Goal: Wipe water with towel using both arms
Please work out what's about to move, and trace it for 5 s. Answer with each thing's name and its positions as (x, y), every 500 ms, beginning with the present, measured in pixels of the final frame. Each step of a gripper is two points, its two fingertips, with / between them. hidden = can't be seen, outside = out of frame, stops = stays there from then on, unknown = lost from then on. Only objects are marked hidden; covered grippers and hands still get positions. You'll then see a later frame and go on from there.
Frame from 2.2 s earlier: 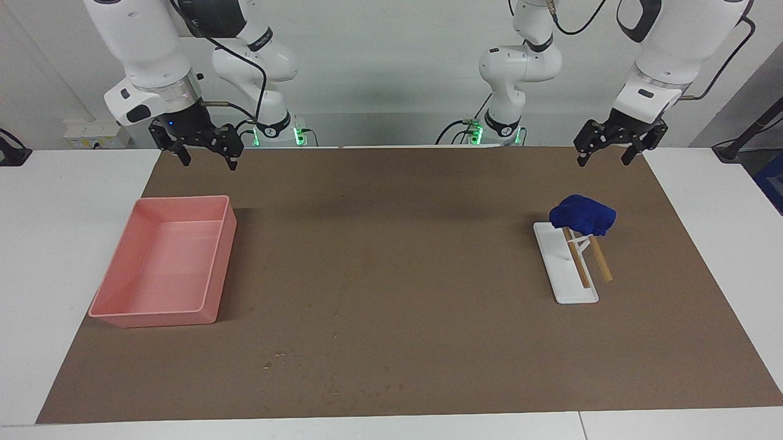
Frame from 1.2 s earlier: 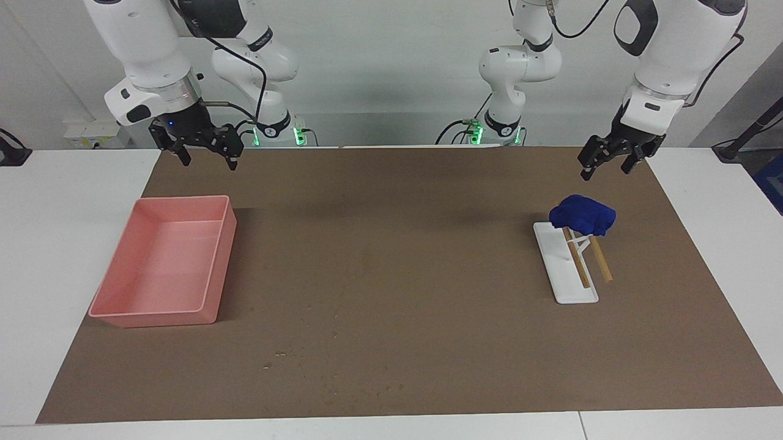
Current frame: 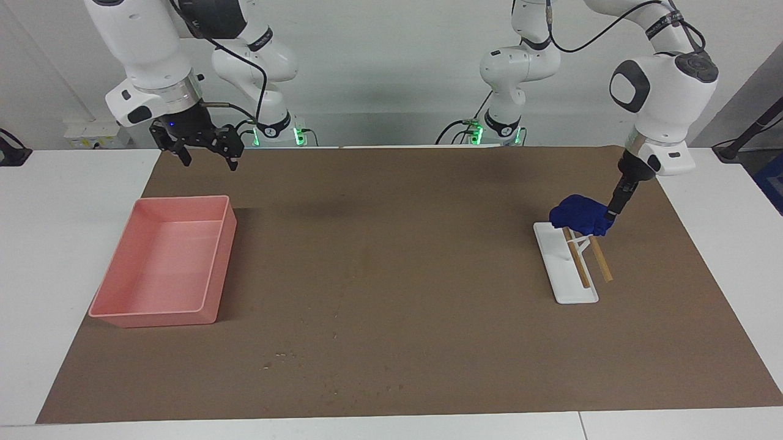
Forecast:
blue towel: (582, 215) (581, 215) (580, 214) (548, 195) (488, 187) (413, 165) (360, 143) (362, 144) (360, 151) (349, 167) (317, 239)
robot's left gripper: (611, 218)/(621, 197) (598, 226)/(602, 209) (598, 223)/(599, 218) (575, 198)/(576, 193) (501, 183)/(498, 177) (441, 164)/(435, 158) (369, 134)/(364, 129) (370, 135)/(365, 130) (380, 143)/(371, 134) (471, 185)/(434, 162) (506, 201)/(475, 176)
robot's right gripper: (190, 163)/(233, 167) (191, 163)/(234, 167) (192, 163)/(235, 167) (197, 161)/(239, 167) (245, 151)/(278, 163) (317, 141)/(335, 160) (351, 152)/(364, 172) (356, 156)/(365, 170) (358, 162)/(360, 167) (339, 173)/(342, 177) (307, 250)/(309, 254)

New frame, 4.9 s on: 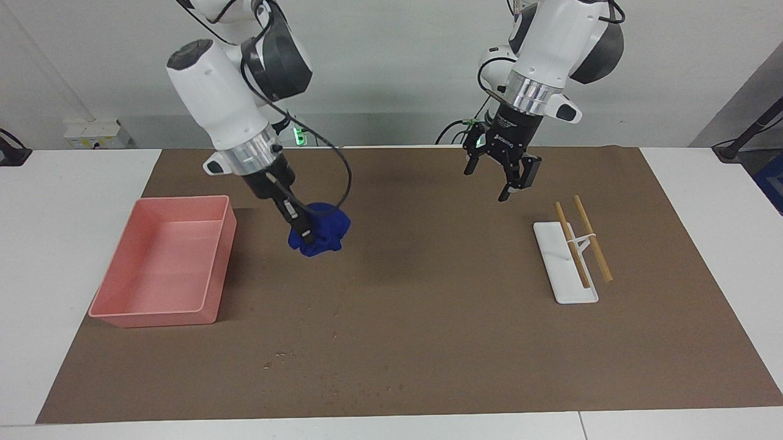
blue towel: (319, 229) (302, 322) (311, 357) (328, 338) (343, 301) (357, 266) (353, 238) (321, 238) (264, 229) (194, 224) (170, 241)
robot's left gripper: (503, 200)/(470, 176) (534, 192)/(529, 164) (543, 180)/(561, 160) (546, 171)/(582, 166) (564, 175)/(603, 175) (578, 181)/(620, 180) (588, 193)/(630, 192) (580, 198)/(622, 197) (577, 198)/(619, 197) (576, 198)/(618, 197) (570, 194)/(610, 195)
robot's right gripper: (309, 237)/(311, 241) (287, 338)/(290, 343) (298, 373)/(301, 377) (326, 345)/(329, 348) (343, 299)/(346, 302) (356, 268)/(359, 271) (352, 240)/(356, 242) (319, 241)/(324, 241) (272, 241)/(277, 241) (188, 225)/(194, 226) (172, 251)/(178, 252)

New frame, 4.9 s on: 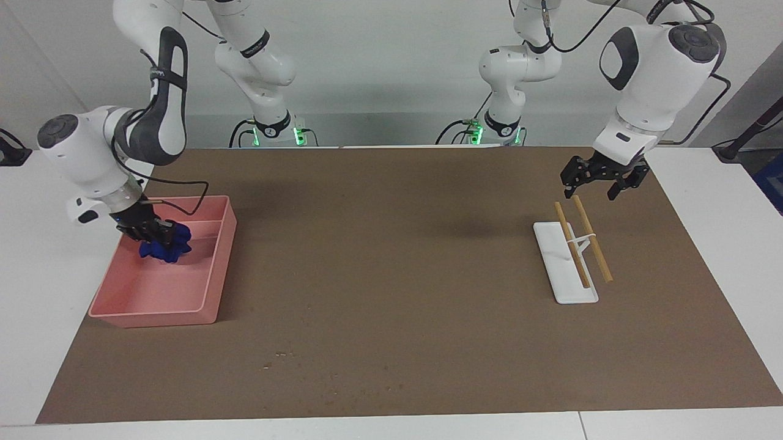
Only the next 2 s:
blue towel: (165, 241) (186, 243) stops
robot's left gripper: (570, 196)/(610, 197) (573, 179)/(614, 180) (580, 161)/(623, 161) (583, 166)/(625, 167) (584, 169)/(626, 170)
robot's right gripper: (163, 247)/(169, 247) (179, 247)/(192, 248) (148, 228)/(187, 228) (160, 185)/(204, 189) (171, 165)/(216, 170)

